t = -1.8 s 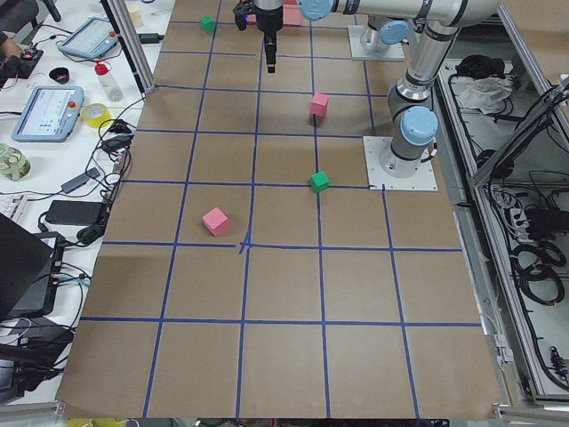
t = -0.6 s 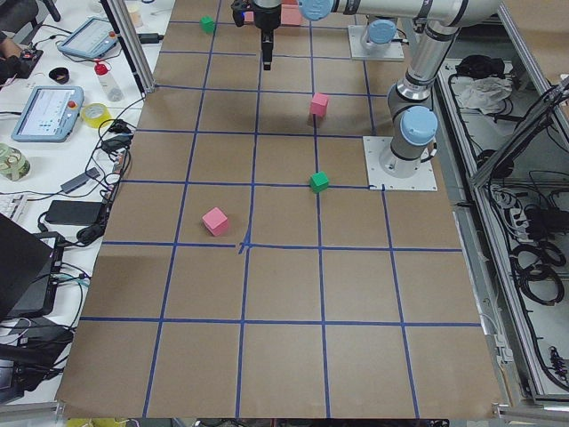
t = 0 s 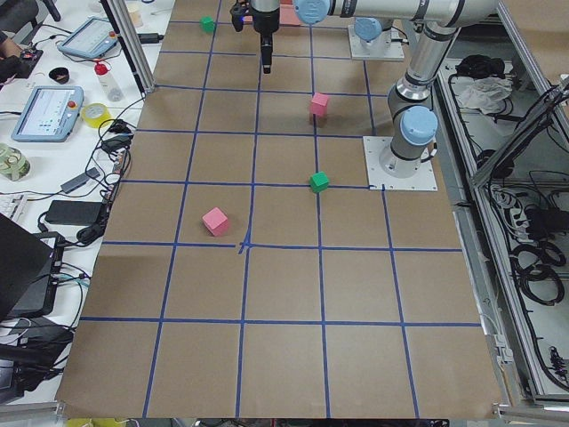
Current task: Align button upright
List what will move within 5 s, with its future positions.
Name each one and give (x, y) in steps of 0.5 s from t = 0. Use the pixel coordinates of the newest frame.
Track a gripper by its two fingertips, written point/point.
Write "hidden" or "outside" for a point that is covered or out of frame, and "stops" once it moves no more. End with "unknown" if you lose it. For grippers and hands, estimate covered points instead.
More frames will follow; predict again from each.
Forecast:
robot's left gripper: (268, 74)/(267, 57) (271, 76)/(271, 59) (272, 77)/(272, 59) (274, 79)/(274, 62) (275, 80)/(274, 63) (275, 80)/(274, 63) (274, 81)/(274, 64) (273, 83)/(273, 66) (271, 93)/(269, 75) stops
robot's right gripper: outside (269, 1)/outside (272, 9)/(275, 0) (273, 12)/(275, 2) (273, 12)/(275, 6) (268, 1)/outside outside (253, 21)/(251, 16) (260, 73)/(257, 69) (264, 88)/(262, 84) (269, 93)/(267, 88)

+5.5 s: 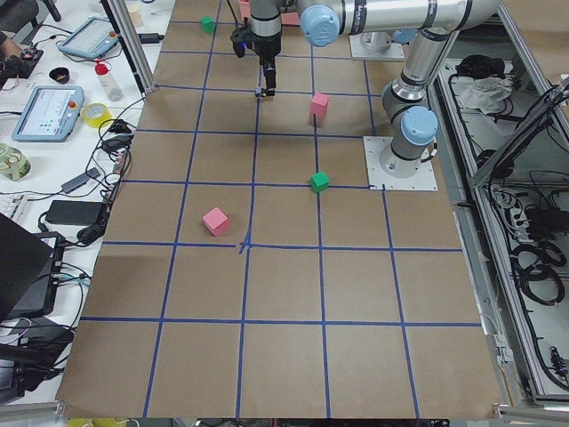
robot's right gripper: (268, 79)/(263, 68) (268, 10)/outside outside outside outside outside stops

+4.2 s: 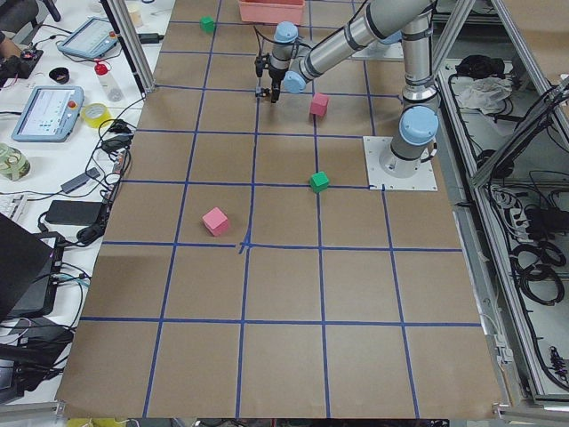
robot's left gripper: (273, 103)/(273, 88) (271, 102)/(271, 86) (267, 101)/(267, 86) (268, 101)/(268, 88) (268, 93)/(268, 87) (267, 84)/(264, 78) (268, 77)/(262, 74) (272, 74)/(265, 72) (272, 80)/(265, 79) (272, 79)/(264, 78) (274, 81)/(258, 79)

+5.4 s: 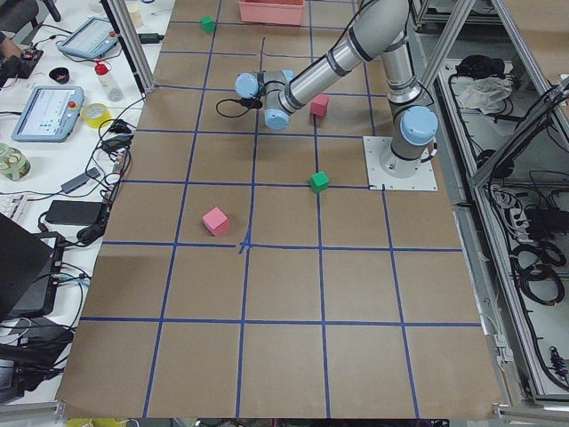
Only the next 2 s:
robot's left gripper: (270, 83)/(250, 79) (255, 92)/(235, 83) (250, 94)/(236, 79) (255, 74)/(247, 56) (263, 71)/(260, 53)

